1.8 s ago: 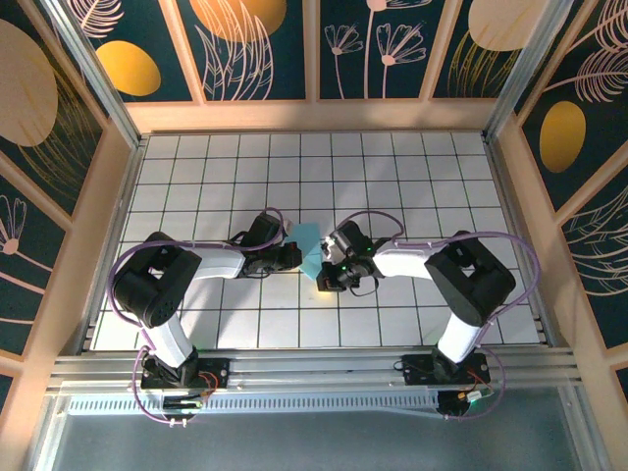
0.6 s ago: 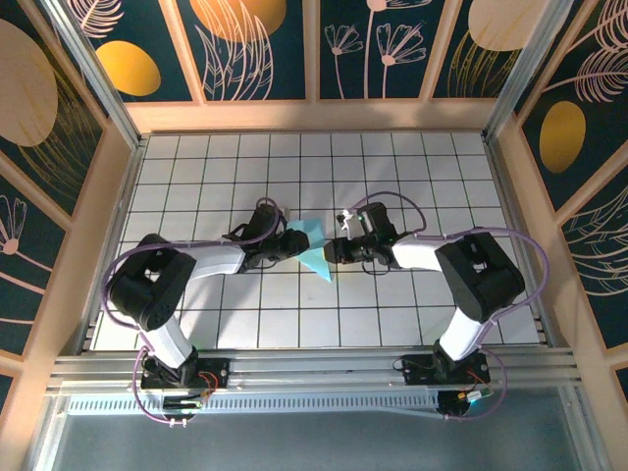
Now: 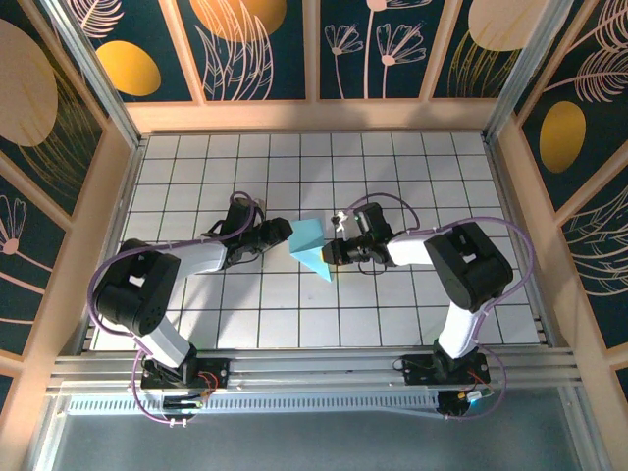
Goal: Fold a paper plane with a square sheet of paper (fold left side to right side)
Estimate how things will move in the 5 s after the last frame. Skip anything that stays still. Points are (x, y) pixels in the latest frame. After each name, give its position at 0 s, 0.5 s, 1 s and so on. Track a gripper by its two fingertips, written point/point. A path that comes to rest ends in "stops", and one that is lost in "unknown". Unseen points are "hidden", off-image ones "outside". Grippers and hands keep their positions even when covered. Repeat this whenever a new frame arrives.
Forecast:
robot's left gripper: (277, 237)/(289, 230) (285, 238)/(295, 230) (296, 230)/(299, 227) (301, 229)/(302, 229) (304, 230)/(304, 230) (304, 230)/(304, 230) (303, 231)/(304, 231) (301, 231)/(304, 228) (274, 216)/(284, 208) (285, 245)/(294, 239) (299, 251)/(308, 246)
robot's right gripper: (321, 256)/(323, 256) (327, 244)/(327, 244) (327, 244)/(327, 244) (332, 239)/(343, 236) (315, 266)/(331, 258) (319, 263)/(332, 255) (322, 262)/(329, 258) (326, 260)/(326, 259) (329, 260)/(329, 260) (321, 264)/(321, 264) (317, 267)/(317, 267)

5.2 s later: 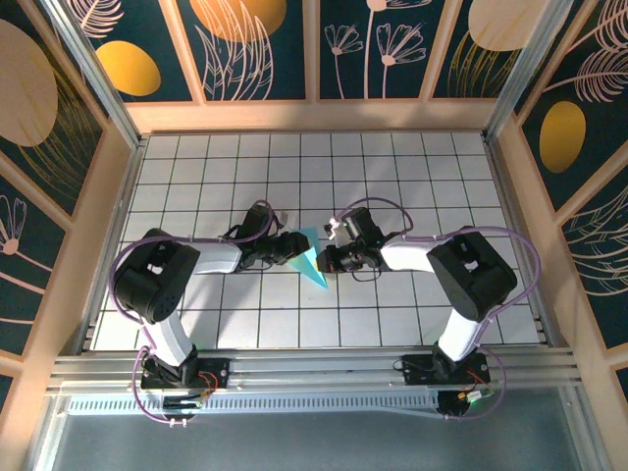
robot's right gripper: (317, 267)/(317, 267) (316, 268)/(317, 268) (317, 261)/(323, 261) (317, 254)/(323, 255) (316, 257)/(320, 258) (315, 258)/(319, 259) stops

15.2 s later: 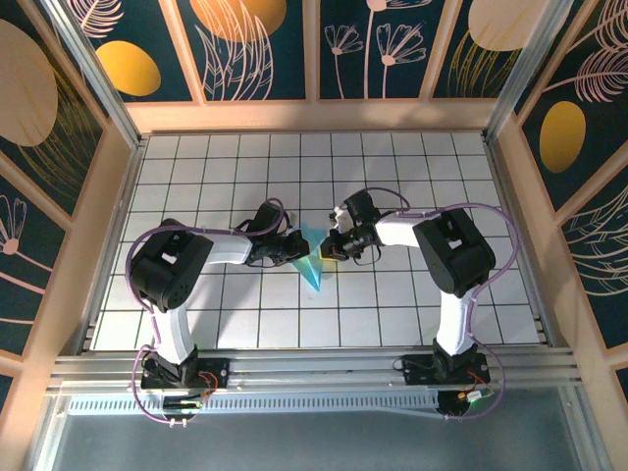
robot's right gripper: (321, 257)/(321, 257) (324, 241)/(329, 242) (312, 277)/(312, 277) (310, 281)/(310, 281) (312, 286)/(312, 286) (313, 288)/(313, 288) (313, 289)/(313, 289) (314, 291)/(314, 291) (314, 292)/(314, 292) (316, 294)/(316, 294) (318, 277)/(318, 277)

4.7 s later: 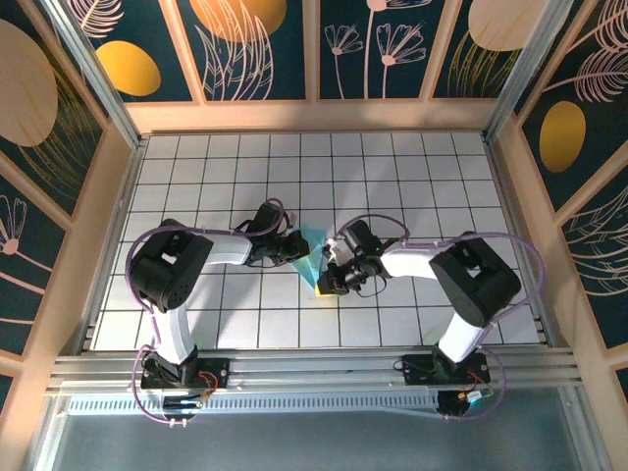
robot's left gripper: (307, 252)/(307, 252) (307, 252)/(307, 252) (307, 252)/(307, 252) (307, 252)/(307, 252) (304, 248)/(305, 247) (309, 254)/(309, 254) (313, 260)/(313, 260) (314, 257)/(314, 257) (310, 242)/(310, 242) (299, 220)/(299, 220) (290, 217)/(290, 217)
robot's right gripper: (318, 293)/(318, 293) (314, 275)/(314, 275) stops

